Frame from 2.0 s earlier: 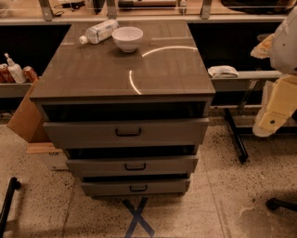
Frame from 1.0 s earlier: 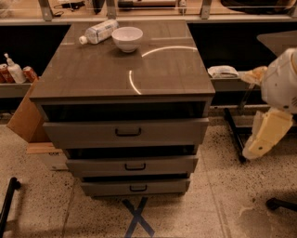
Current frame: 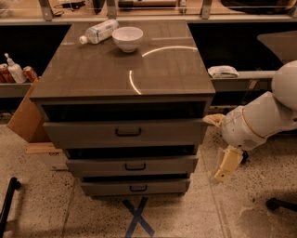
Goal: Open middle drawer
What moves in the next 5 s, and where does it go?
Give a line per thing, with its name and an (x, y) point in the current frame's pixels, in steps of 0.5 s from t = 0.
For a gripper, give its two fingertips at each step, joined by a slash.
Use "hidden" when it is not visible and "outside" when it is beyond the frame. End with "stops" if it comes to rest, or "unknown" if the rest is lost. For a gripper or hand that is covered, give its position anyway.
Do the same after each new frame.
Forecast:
robot gripper: (204, 119)/(214, 181) (199, 129)/(211, 188) (197, 144)/(210, 197) (192, 152)/(203, 202) (187, 153)/(197, 201) (181, 151)/(191, 197) (178, 152)/(187, 197) (173, 152)/(183, 196) (168, 151)/(178, 194) (167, 153)/(173, 189) (166, 156)/(169, 184)

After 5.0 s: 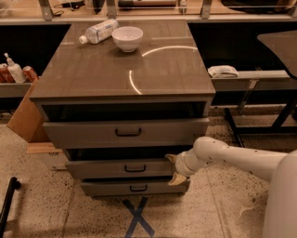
gray drawer with black handle: (132, 165) (132, 170) (132, 175) (132, 175) (132, 175) (132, 175) (132, 175) (132, 176) (132, 180) (131, 184) (131, 187)
robot gripper: (166, 156)/(169, 184) (167, 170)/(169, 183) (169, 180)/(170, 190) (169, 173)/(173, 196) (168, 166)/(177, 202) (166, 163)/(179, 207) (165, 166)/(179, 213) (164, 173)/(177, 216) (164, 183)/(174, 214) (165, 194)/(170, 212) (165, 201)/(169, 216)

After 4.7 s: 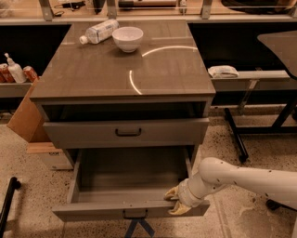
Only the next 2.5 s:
gray drawer with black handle: (131, 185) (131, 188) (131, 190) (131, 192) stops
robot gripper: (165, 198)/(169, 212) (165, 203)/(169, 218) (166, 208)/(170, 223) (166, 210)/(172, 228) (167, 205)/(179, 232) (167, 200)/(185, 236)

